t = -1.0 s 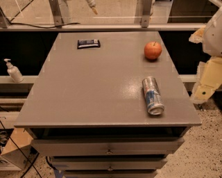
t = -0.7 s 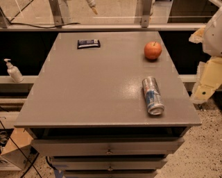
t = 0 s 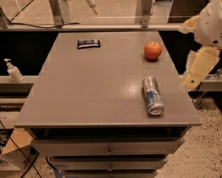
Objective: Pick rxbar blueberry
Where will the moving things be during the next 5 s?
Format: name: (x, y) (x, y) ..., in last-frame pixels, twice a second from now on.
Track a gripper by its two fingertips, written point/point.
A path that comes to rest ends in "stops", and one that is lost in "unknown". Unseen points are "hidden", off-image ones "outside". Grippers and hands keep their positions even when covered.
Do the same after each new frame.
robot gripper: (184, 89)/(180, 29) (162, 75)/(160, 22) (149, 68)/(149, 22) (141, 63)/(147, 19) (126, 56)/(136, 18) (111, 51)/(123, 19) (101, 50)/(113, 21) (95, 50)/(107, 22) (91, 51)/(105, 25) (83, 50)/(97, 28) (79, 50)/(93, 30)

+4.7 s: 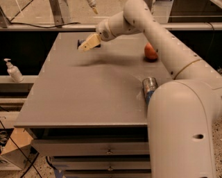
dark blue snack bar: (89, 44) (89, 44) (89, 44) (89, 44) (89, 44) (88, 44) (87, 45) (87, 45) (87, 44) (83, 33) (82, 16)
robot gripper: (80, 50)/(94, 29) (78, 50)/(93, 30) (76, 50)/(91, 32) (76, 51)/(91, 34) (76, 51)/(91, 35) (78, 51)/(90, 38) (80, 48)/(86, 41) (81, 47)/(86, 41) (81, 47)/(86, 41) (81, 34)/(86, 29) (81, 17)/(86, 11)

